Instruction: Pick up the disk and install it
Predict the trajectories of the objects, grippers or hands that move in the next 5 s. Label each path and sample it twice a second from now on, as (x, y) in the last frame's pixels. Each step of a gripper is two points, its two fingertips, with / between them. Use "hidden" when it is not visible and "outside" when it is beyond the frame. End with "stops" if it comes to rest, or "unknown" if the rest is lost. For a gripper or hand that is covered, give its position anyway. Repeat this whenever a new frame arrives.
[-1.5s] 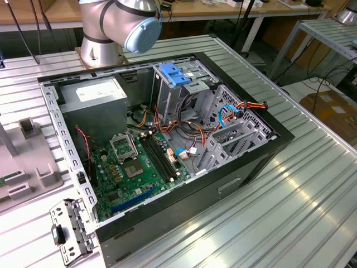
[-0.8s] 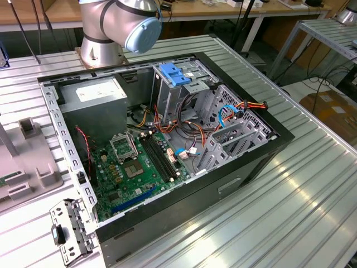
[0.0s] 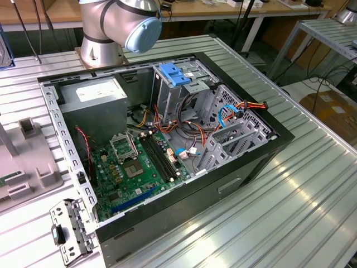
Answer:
hard disk in blue caddy: (0, 27) (0, 26) (0, 25) (0, 25) (0, 24) (0, 23) (1, 22) (5, 21) (8, 21) (11, 21) (13, 22)

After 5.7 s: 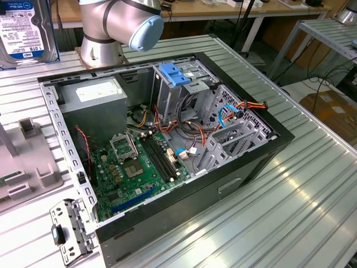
hard disk in blue caddy: (17, 22) (18, 22) (19, 23) (20, 23) (21, 24) (22, 24) (23, 25) (24, 25) (25, 26) stops
gripper: outside outside outside outside/(1, 18) outside/(2, 18) outside/(3, 19) (0, 11)/(4, 19) (1, 11)/(5, 20) (2, 12)/(6, 20) stops

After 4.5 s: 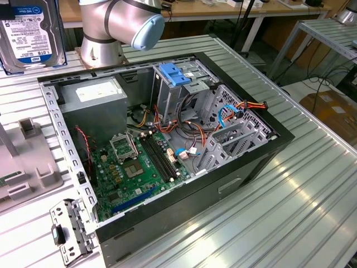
hard disk in blue caddy: (26, 26) (27, 27) (28, 27) (29, 28) (29, 28) (31, 28) (32, 29) (33, 29) (34, 30) (35, 30) (37, 31)
gripper: (3, 12)/(7, 21) (4, 12)/(8, 21) (5, 13)/(9, 21) (6, 13)/(10, 22) (7, 14)/(11, 22) (8, 14)/(12, 23) (9, 14)/(14, 23) (11, 15)/(15, 24) (12, 15)/(16, 24) (14, 16)/(18, 24) (15, 16)/(20, 25)

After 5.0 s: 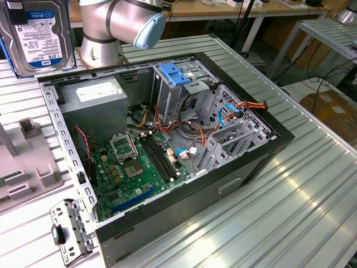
hard disk in blue caddy: (37, 31) (38, 31) (39, 31) (40, 32) (42, 33) (43, 33) (44, 34) (46, 34) (49, 34) (52, 35) (55, 35)
gripper: (15, 16)/(20, 25) (17, 16)/(21, 25) (18, 17)/(23, 26) (19, 17)/(24, 26) (21, 18)/(25, 27) (22, 18)/(27, 27) (23, 19)/(28, 27) (26, 19)/(31, 28) (30, 19)/(34, 28) (33, 19)/(38, 28) (36, 19)/(41, 28)

